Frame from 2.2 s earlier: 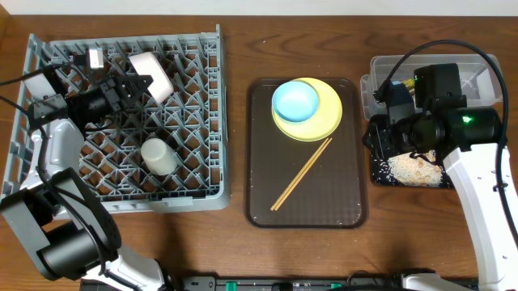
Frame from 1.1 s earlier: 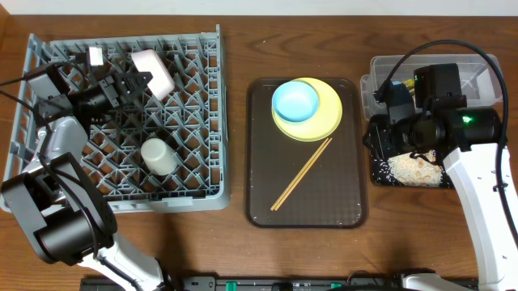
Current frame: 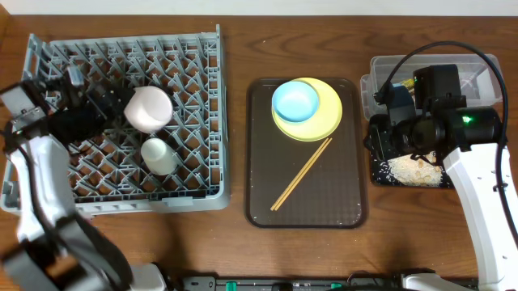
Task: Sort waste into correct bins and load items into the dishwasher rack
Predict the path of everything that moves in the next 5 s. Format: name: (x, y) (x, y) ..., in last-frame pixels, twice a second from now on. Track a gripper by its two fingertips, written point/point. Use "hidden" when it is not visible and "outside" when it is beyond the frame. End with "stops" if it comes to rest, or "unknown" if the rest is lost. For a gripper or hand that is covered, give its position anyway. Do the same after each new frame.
light blue bowl: (295, 102) (295, 102) (295, 102) (293, 102) (286, 104) (259, 73) (235, 64) (213, 64) (191, 63) (173, 63) (174, 65)
robot's left gripper: (119, 105)/(135, 90) (203, 93)/(238, 98) (275, 90)/(304, 110) (292, 107)/(314, 126) (302, 119)/(303, 120) (291, 87)/(291, 88) (214, 51)/(215, 51) (191, 54)/(191, 54) (188, 57)/(188, 57) (170, 50)/(170, 49) (170, 48)/(170, 48)
robot's right gripper: (365, 143)/(383, 139) (376, 136)/(395, 135) (386, 136)/(407, 138) stops

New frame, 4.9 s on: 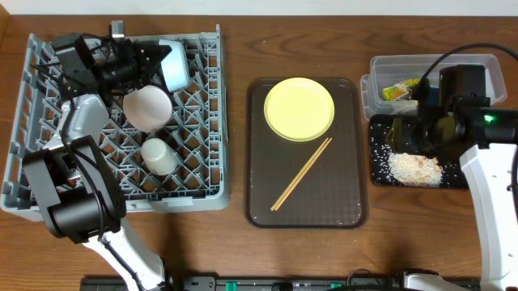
light blue bowl: (174, 65) (175, 65) (181, 65) (177, 72) (172, 81) (171, 84) hidden (171, 84) stops
robot's left gripper: (170, 48)/(170, 48) (169, 46)/(169, 45) (177, 45)/(176, 45) (167, 54)/(167, 53) (148, 67)/(147, 45) (177, 62)/(196, 48) (240, 127)/(277, 135) (262, 164)/(291, 179) (266, 167)/(292, 184) (266, 162)/(293, 178) (266, 161)/(292, 177)

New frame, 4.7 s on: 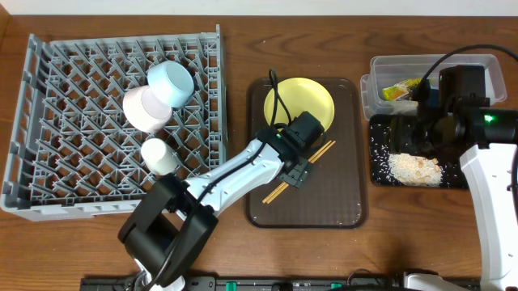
wooden chopstick: (297, 171) (295, 170) (294, 170) (296, 173) (295, 176) (268, 155) (219, 116) (211, 136) (208, 141) stops
wooden chopstick: (301, 172) (302, 173) (303, 174) (307, 177) stops
robot's left gripper: (268, 158)/(295, 174) (266, 160)/(292, 176) (268, 164)/(289, 177) (282, 180)/(289, 186) (283, 189)/(284, 190) (271, 173)/(272, 174) (208, 131)/(209, 131) (202, 132)/(222, 134) (258, 141)/(278, 148) (296, 175)/(312, 187) (301, 186)/(304, 187)

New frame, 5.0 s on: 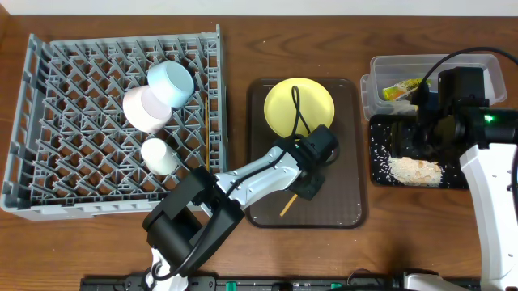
yellow plate: (299, 109) (299, 109) (299, 109) (299, 109) (299, 109) (299, 109) (299, 109) (297, 110) (284, 117) (226, 78) (208, 80)
wooden chopstick: (309, 179) (274, 158) (238, 137) (211, 122) (217, 132) stops
robot's left gripper: (301, 186)/(304, 187) (299, 178)/(300, 179) (222, 125)/(224, 125) (206, 128)/(212, 128) (213, 103)/(242, 111) (287, 94)/(310, 111) (303, 123)/(320, 144) (306, 135)/(309, 139) (307, 135)/(308, 136) (256, 90)/(257, 91) (215, 69)/(216, 69)

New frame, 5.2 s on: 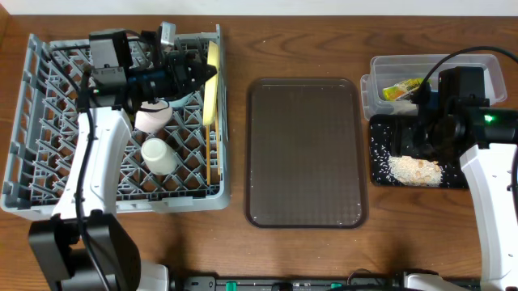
yellow plate: (210, 83) (214, 98) stops
robot's left gripper: (215, 70)/(215, 70) (206, 78)/(214, 72) (176, 93)/(196, 87) (129, 145)/(165, 134) (126, 185)/(166, 175) (112, 202)/(156, 193) stops
robot's right gripper: (387, 143)/(415, 147) (387, 144)/(415, 148) (386, 138)/(418, 142) (386, 119)/(420, 123) (385, 132)/(429, 135) (396, 172)/(445, 176) (395, 187)/(444, 191) (396, 168)/(447, 169) (383, 159)/(431, 155) (373, 167)/(417, 163) (373, 167)/(417, 163)

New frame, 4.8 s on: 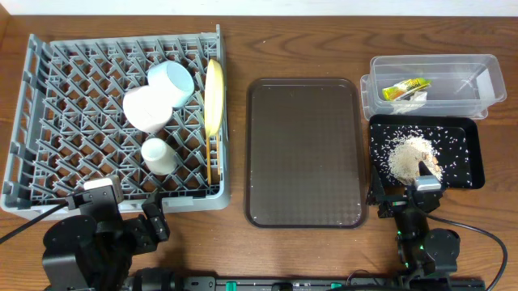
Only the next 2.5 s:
robot's left gripper: (112, 205)/(157, 196) (109, 206)/(159, 196) (127, 185)/(172, 179) (137, 168)/(178, 163) stops

